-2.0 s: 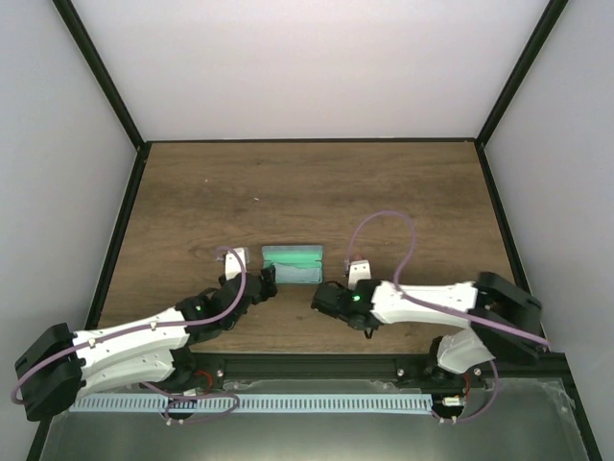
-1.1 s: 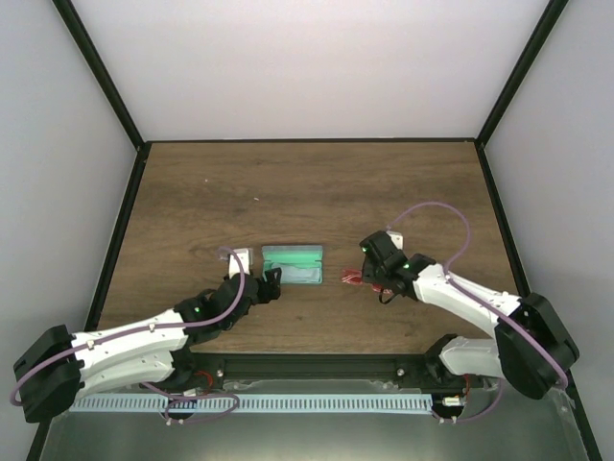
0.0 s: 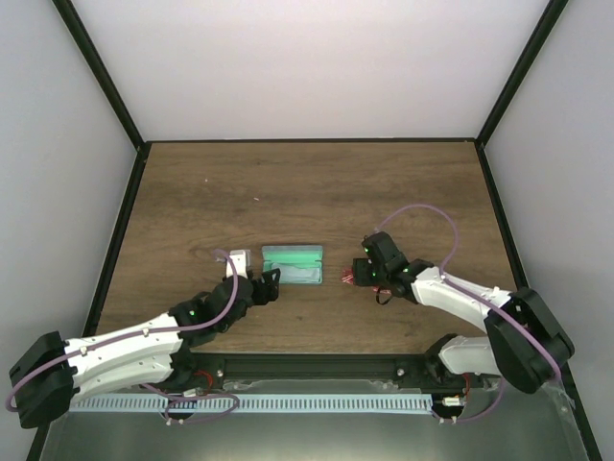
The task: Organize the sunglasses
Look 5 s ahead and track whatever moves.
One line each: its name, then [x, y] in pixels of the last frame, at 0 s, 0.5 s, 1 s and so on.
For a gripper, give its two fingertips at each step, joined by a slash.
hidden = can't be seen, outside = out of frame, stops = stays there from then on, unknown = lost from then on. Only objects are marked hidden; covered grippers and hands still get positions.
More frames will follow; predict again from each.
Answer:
red sunglasses: [366, 281] [366, 284] [362, 287] [362, 287] [359, 283] [345, 278] [329, 275] [319, 271] [317, 266] stops
robot's left gripper: [252, 270]/[279, 270] [253, 272]/[280, 272] [252, 272]/[279, 272] [252, 272]/[278, 272] [251, 272]/[278, 272] [240, 279]/[268, 275] [237, 285]/[259, 278] [260, 292]/[264, 291] [260, 296]/[260, 296] [261, 282]/[261, 282] [268, 272]/[268, 272]
robot's right gripper: [353, 268]/[373, 268] [351, 275]/[370, 274] [348, 286]/[364, 284] [358, 289]/[364, 289] [360, 286]/[364, 286] [341, 278]/[345, 277] [327, 288]/[331, 286] [319, 276]/[323, 274] [317, 270]/[321, 268] [319, 265]/[323, 263] [320, 265]/[324, 263]

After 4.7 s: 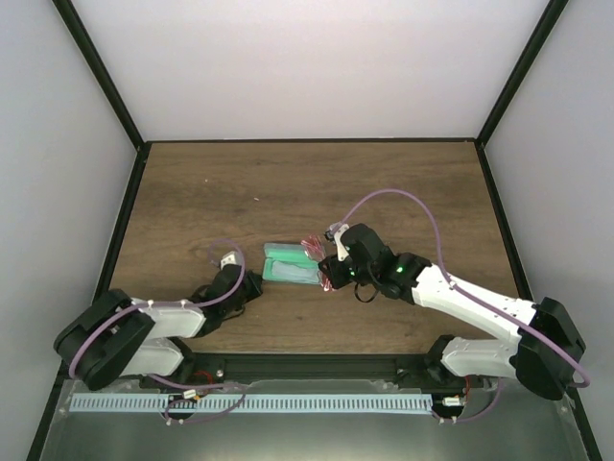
green-lined glasses case: [294, 264] [305, 259] [307, 258] [307, 258] [307, 258] [311, 253] [315, 248] stops
red sunglasses: [318, 263] [318, 263] [318, 262] [318, 262] [318, 262] [318, 262] [316, 261] [307, 252] stops
robot's left gripper: [260, 276]/[261, 276] [275, 265]/[275, 265] [261, 268]/[261, 268] [273, 281]/[273, 281] [286, 281]/[286, 281] [291, 266]/[291, 265] [293, 258]/[293, 258] [276, 267]/[276, 267] [266, 264]/[266, 264] stops
robot's right gripper: [319, 266]/[323, 264] [318, 266]/[322, 264] [319, 265]/[323, 263] [320, 265]/[324, 263] [320, 265]/[324, 263] [320, 265]/[324, 263] [320, 267]/[324, 265] [300, 252]/[304, 250] [306, 249]/[310, 247] stops

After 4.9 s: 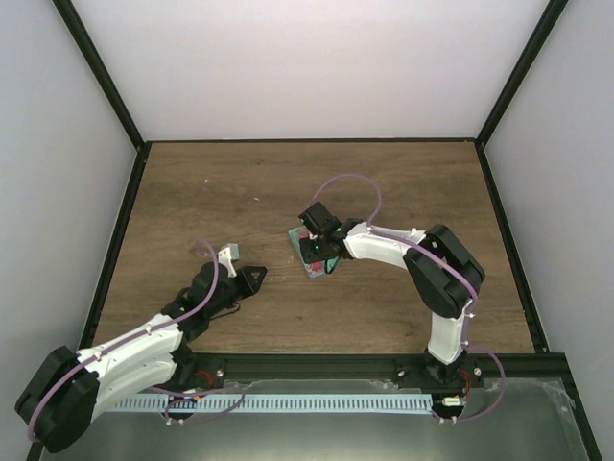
robot's left gripper: [265, 268]/[265, 268] [265, 268]/[265, 268] [265, 268]/[265, 268] [251, 267]/[257, 265] [234, 265]/[257, 257] [230, 266]/[253, 259] [231, 268]/[254, 260] [242, 274]/[262, 268] [257, 278]/[278, 273] [263, 275]/[283, 270] [285, 281]/[293, 280]
robot's right gripper: [306, 252]/[311, 251] [300, 255]/[313, 252] [293, 256]/[307, 252] [286, 272]/[290, 270] [291, 276]/[293, 275] [304, 273]/[306, 272] [321, 264]/[323, 264] [309, 241]/[313, 241] [312, 221]/[315, 220] [313, 218]/[317, 218] [315, 216]/[319, 215]

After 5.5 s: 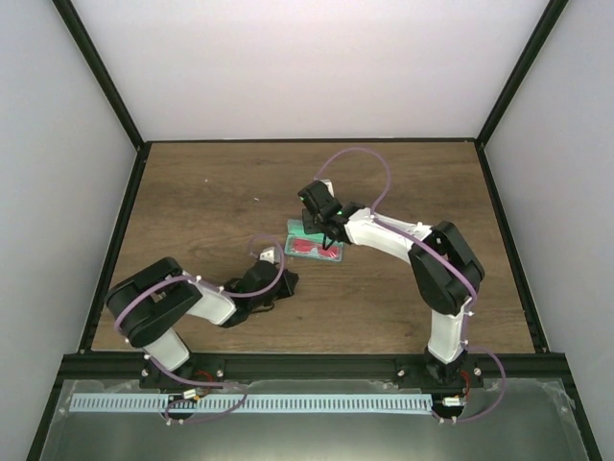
robot's left gripper: [297, 275]/[297, 275] [297, 260]/[297, 260] [298, 259]/[298, 259] [293, 266]/[293, 266] [287, 266]/[287, 266] [259, 258]/[276, 254] [230, 245]/[260, 244] [224, 236]/[259, 243] [186, 209]/[222, 208] [156, 211]/[191, 205] [178, 209]/[212, 212]
robot's right gripper: [314, 217]/[318, 216] [313, 219]/[317, 218] [312, 225]/[316, 225] [310, 245]/[314, 244] [313, 248]/[317, 247] [330, 251]/[346, 249] [355, 209]/[393, 209] [394, 220]/[429, 222] [410, 208]/[446, 214] [412, 210]/[448, 216] [411, 203]/[446, 208]

